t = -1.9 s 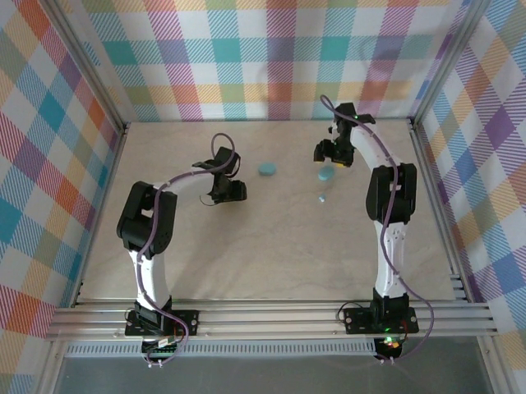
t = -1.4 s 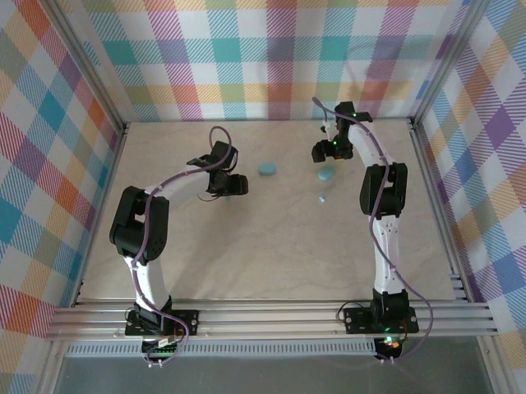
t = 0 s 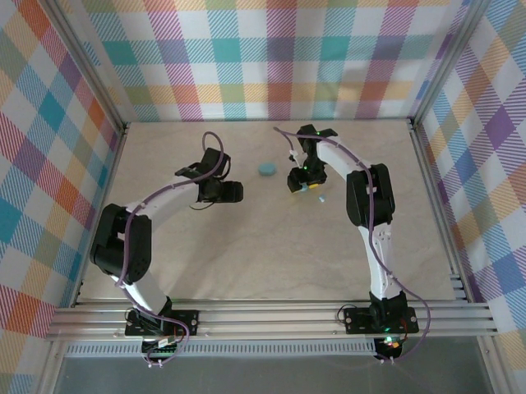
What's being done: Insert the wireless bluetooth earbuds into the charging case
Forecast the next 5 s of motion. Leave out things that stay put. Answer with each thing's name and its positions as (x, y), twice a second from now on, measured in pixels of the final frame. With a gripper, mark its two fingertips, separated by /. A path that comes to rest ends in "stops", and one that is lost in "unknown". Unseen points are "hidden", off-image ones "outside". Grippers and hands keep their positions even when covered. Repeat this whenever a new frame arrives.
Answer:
light blue charging case: (302, 186) (290, 184) (277, 181) (265, 182) (261, 198) (258, 207) stops
robot's left gripper: (219, 195)/(238, 195) (218, 195)/(236, 195) (210, 184)/(228, 186) (223, 176)/(235, 192) (234, 193)/(238, 214) (248, 200)/(250, 222) (253, 198)/(254, 219) (253, 199)/(254, 220) (253, 202)/(254, 221) (253, 202)/(254, 221) (254, 208)/(254, 217)
robot's right gripper: (295, 191)/(310, 187) (297, 187)/(305, 184) (292, 190)/(300, 186) (266, 195)/(270, 187) (263, 212)/(264, 200) (264, 218)/(263, 206) stops

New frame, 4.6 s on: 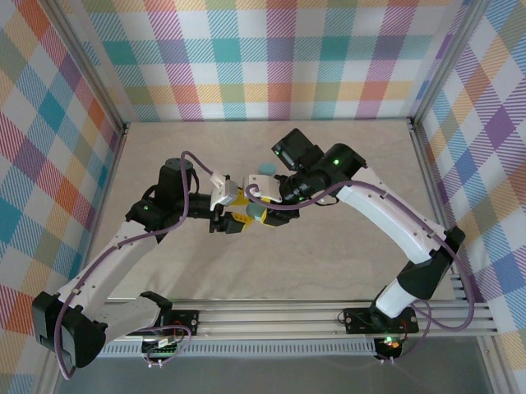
light blue charging case: (256, 209) (256, 207) (255, 203) (253, 197) (256, 183) (234, 177) (190, 169) (180, 170) stops
robot's left gripper: (253, 203)/(254, 220) (254, 208)/(254, 217) (249, 210)/(250, 216) (246, 197)/(248, 203) (245, 197)/(247, 201) (243, 200)/(245, 205) (218, 177)/(231, 186) (176, 156)/(201, 146) (172, 167)/(192, 155) (173, 172)/(188, 161) (176, 171)/(185, 165)
robot's right gripper: (263, 220)/(262, 208) (263, 218)/(263, 206) (270, 206)/(274, 180) (262, 208)/(267, 182) (256, 202)/(262, 177) (255, 196)/(262, 171) (258, 185)/(268, 164) (259, 180)/(273, 167) (262, 184)/(275, 175) (262, 183)/(275, 175) (260, 179)/(273, 172)

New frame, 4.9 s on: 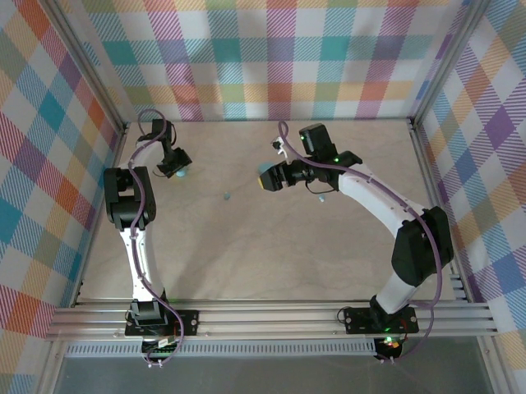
light blue charging case: (180, 171) (189, 173) (209, 174) (220, 176) (221, 177) (221, 177) (226, 180) (242, 185) (246, 187) stops
robot's left gripper: (175, 172)/(185, 165) (185, 177)/(193, 170) (215, 179)/(221, 170) (216, 181)/(220, 170) (220, 181)/(223, 170) (218, 182)/(221, 171) (215, 181)/(227, 165) (224, 173)/(234, 181) (240, 185)/(245, 196) (245, 183)/(249, 194) (247, 186)/(250, 194)
robot's right gripper: (261, 180)/(274, 173) (263, 178)/(277, 176) (234, 198)/(248, 197) (224, 189)/(237, 187) (216, 186)/(228, 183) (218, 183)/(222, 181) (226, 191)/(230, 186) (248, 193)/(250, 186) (255, 194)/(256, 186) stops

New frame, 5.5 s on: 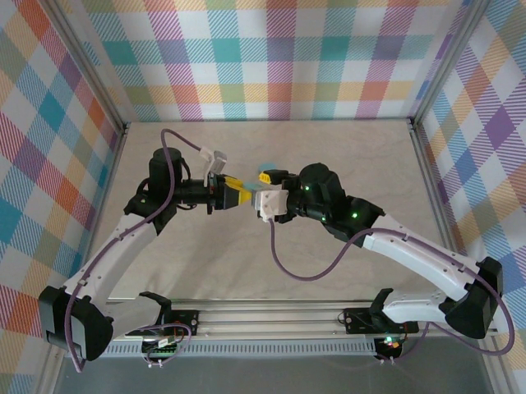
robot's left gripper: (248, 190)/(249, 193) (243, 188)/(245, 193) (245, 190)/(246, 196) (244, 191)/(246, 196) (244, 190)/(245, 196) (242, 192)/(244, 198) (240, 196)/(242, 202) (241, 199)/(243, 205) stops
robot's right gripper: (258, 202)/(260, 179) (272, 185)/(281, 159) (260, 199)/(266, 179) (254, 198)/(260, 178) (251, 195)/(258, 176) (253, 187)/(262, 168) (256, 177)/(268, 161) (262, 172)/(275, 160) (256, 207)/(264, 185) (253, 200)/(261, 179) (257, 183)/(267, 166)

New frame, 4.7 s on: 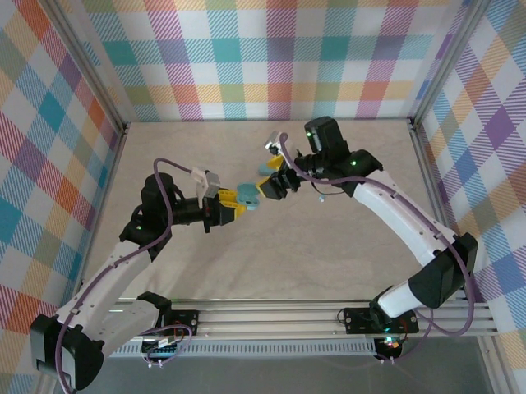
light blue charging case: (248, 197) (247, 195) (247, 196) (248, 193) (249, 188) (252, 186) (254, 184) stops
robot's left gripper: (242, 200)/(244, 206) (241, 200)/(243, 206) (241, 198)/(243, 204) (242, 196)/(244, 201) (244, 190)/(246, 196) (247, 189)/(249, 194) stops
robot's right gripper: (258, 186)/(267, 167) (256, 184)/(266, 167) (257, 186)/(266, 169) (256, 188)/(264, 170) (256, 179)/(267, 164) (257, 173)/(268, 164) (259, 170)/(270, 161) (295, 151)/(313, 151) (307, 188)/(320, 190) (316, 189)/(325, 190) (317, 193)/(326, 194)

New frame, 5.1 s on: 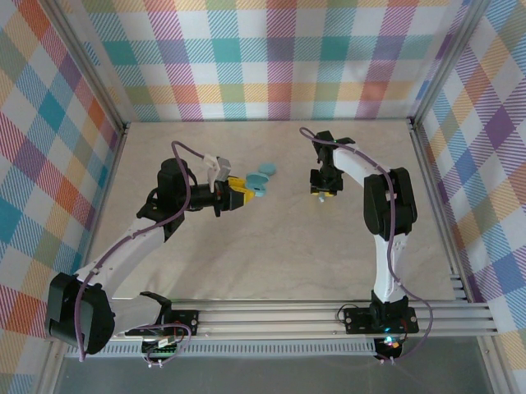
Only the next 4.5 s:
robot's right gripper: (317, 193)/(326, 194) (318, 196)/(326, 197) (319, 198)/(323, 198) (308, 179)/(312, 180) (268, 192)/(270, 191) (257, 188)/(258, 187) (255, 189)/(257, 187) (254, 192)/(257, 189) stops

